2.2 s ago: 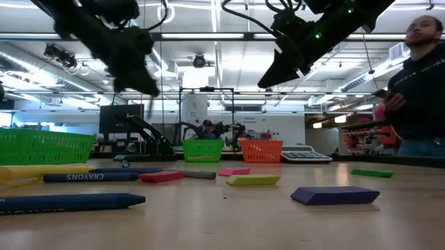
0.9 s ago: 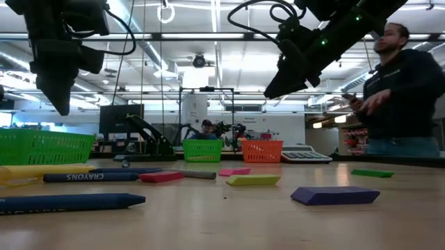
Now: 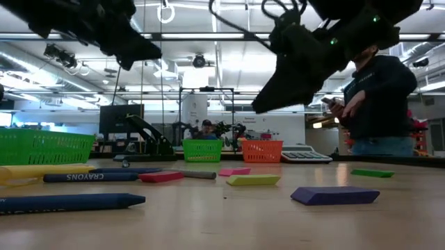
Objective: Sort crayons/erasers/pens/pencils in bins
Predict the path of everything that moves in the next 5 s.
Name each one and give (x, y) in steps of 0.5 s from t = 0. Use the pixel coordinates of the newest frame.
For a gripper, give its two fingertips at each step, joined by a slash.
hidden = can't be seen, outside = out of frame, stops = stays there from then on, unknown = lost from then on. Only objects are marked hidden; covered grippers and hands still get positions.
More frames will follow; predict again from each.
pink eraser: (234, 172) (234, 172) (234, 172) (234, 172) (234, 172) (235, 171) (233, 168) (225, 156) (226, 128) (234, 106) (222, 89)
robot's left gripper: (162, 55)/(160, 51) (151, 49)/(151, 47) (154, 36)/(154, 33) (150, 47)/(149, 44) (150, 46)/(148, 44) (152, 52)/(151, 50) (153, 54)/(152, 51) (153, 53)/(152, 50) (152, 50)/(150, 47) (154, 62)/(153, 60) (151, 72)/(150, 70)
robot's right gripper: (253, 108)/(257, 113) (257, 144)/(265, 148) (218, 143)/(227, 148) (221, 159)/(228, 159) (226, 166)/(224, 164) (242, 175)/(231, 172) (242, 178)/(233, 175) (233, 173)/(232, 172) (223, 123)/(223, 123) (239, 110)/(239, 110) (244, 114)/(245, 114)

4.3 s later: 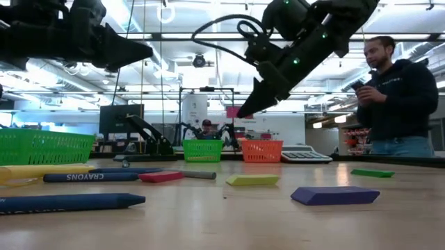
pink eraser: (239, 112) (227, 96) (215, 79) (202, 62) (171, 62) (161, 59) (161, 57) (163, 59) (165, 67) (163, 65) (155, 54)
robot's left gripper: (153, 52)/(152, 50) (152, 71)/(151, 69) (151, 71)/(151, 69) (152, 66)/(152, 64) (146, 45)/(143, 41) (153, 49)/(149, 42) (154, 51)/(150, 44) (159, 51)/(157, 46) (171, 59)/(171, 57) (171, 58)/(171, 58) (163, 43)/(163, 42)
robot's right gripper: (239, 117)/(239, 117) (244, 113)/(245, 113) (229, 100)/(230, 101) (201, 66)/(201, 68) (170, 65)/(171, 67) (160, 60)/(161, 62) (159, 58)/(161, 60) (160, 59)/(161, 61) (163, 67)/(164, 69) (163, 67)/(164, 69) (159, 51)/(163, 58)

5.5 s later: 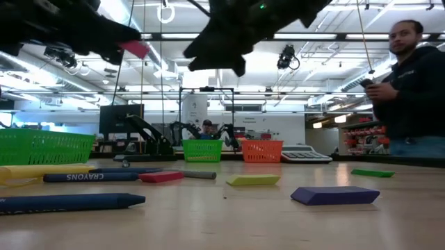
pink eraser: (132, 47) (38, 28) hidden hidden hidden hidden hidden hidden hidden hidden hidden
robot's left gripper: (140, 35)/(138, 33) (49, 10)/(42, 7) outside outside outside outside outside (118, 94)/(108, 91) (125, 103)/(116, 100) (133, 109)/(123, 107) (124, 142)/(110, 143)
robot's right gripper: (185, 56)/(190, 68) (218, 32)/(220, 52) (227, 18)/(234, 37) (225, 22)/(234, 40) (229, 42)/(238, 56) (229, 42)/(238, 56) (227, 46)/(237, 59) (223, 107)/(230, 108) (241, 126)/(244, 121) (273, 123)/(278, 115) (305, 102)/(313, 98)

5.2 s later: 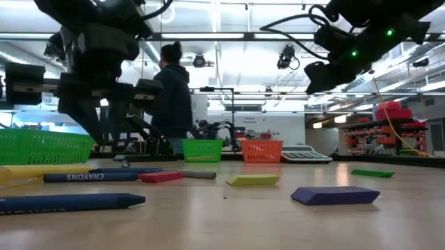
yellow pen: (43, 173) (43, 173) (43, 173) (42, 173) (41, 175) (41, 175) (43, 175) (90, 158) (174, 115) (210, 102) (210, 121)
blue crayon with white lettering: (91, 178) (91, 178) (91, 178) (92, 178) (94, 177) (94, 177) (95, 177) (123, 176) (140, 176) stops
red eraser: (161, 177) (161, 177) (161, 177) (161, 177) (161, 177) (161, 177) (161, 177) (178, 177) (189, 178) stops
robot's left gripper: (117, 140)/(101, 141) (111, 141)/(85, 144) (113, 158)/(73, 164) (118, 157)/(81, 164) (82, 158)/(37, 160) (75, 176)/(32, 180) (59, 182)/(47, 183) (101, 164)/(91, 166) (178, 108)/(173, 109) (211, 99)/(212, 98) (209, 131)/(211, 130)
robot's right gripper: (307, 93)/(315, 90) (305, 96)/(312, 94) (303, 100)/(310, 99) (303, 100)/(310, 99) (303, 100)/(310, 99) (304, 101)/(310, 100) (304, 101)/(310, 100) (304, 101)/(310, 101) (304, 103)/(310, 102) (314, 110)/(320, 108) (316, 111)/(322, 109)

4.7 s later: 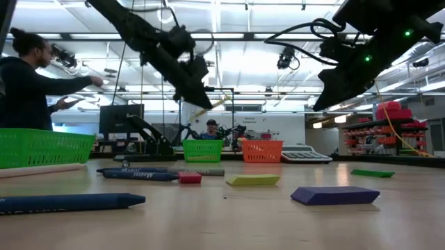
yellow pen: (210, 108) (211, 131) hidden hidden hidden hidden hidden hidden hidden hidden hidden
black pen: (125, 163) (125, 163) (125, 163) (125, 163) (125, 163) (125, 163) (125, 163) (125, 163) (125, 163) (125, 162) (167, 136)
robot's left gripper: (211, 108)/(212, 107) (208, 131)/(210, 130) (202, 135)/(208, 132) (203, 111)/(202, 111) (160, 128)/(148, 128) (136, 157)/(121, 158) (130, 159)/(116, 160) (131, 159)/(117, 160) (129, 170)/(116, 170) (126, 171)/(121, 171) (154, 151)/(151, 151)

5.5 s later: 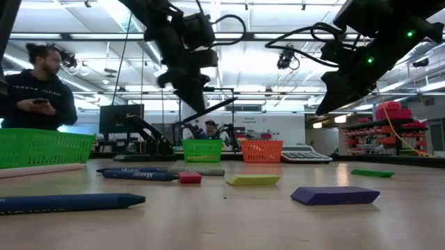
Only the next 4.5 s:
black pen: (209, 110) (203, 117) (209, 126) hidden hidden hidden hidden hidden hidden hidden
robot's left gripper: (204, 113)/(203, 114) (198, 116)/(199, 115) (206, 130)/(207, 130) (196, 136)/(200, 136) (197, 120)/(201, 119) (197, 120)/(194, 118) (227, 106)/(227, 104) (196, 141)/(194, 142) (163, 143)/(159, 143) (153, 134)/(147, 129)
robot's right gripper: (318, 114)/(324, 112) (318, 114)/(324, 112) (318, 115)/(324, 112) (318, 115)/(324, 113) (318, 115)/(324, 113) (318, 114)/(324, 113) (319, 113)/(324, 112) (290, 94)/(298, 96) (299, 143)/(306, 140) (293, 117)/(301, 113)

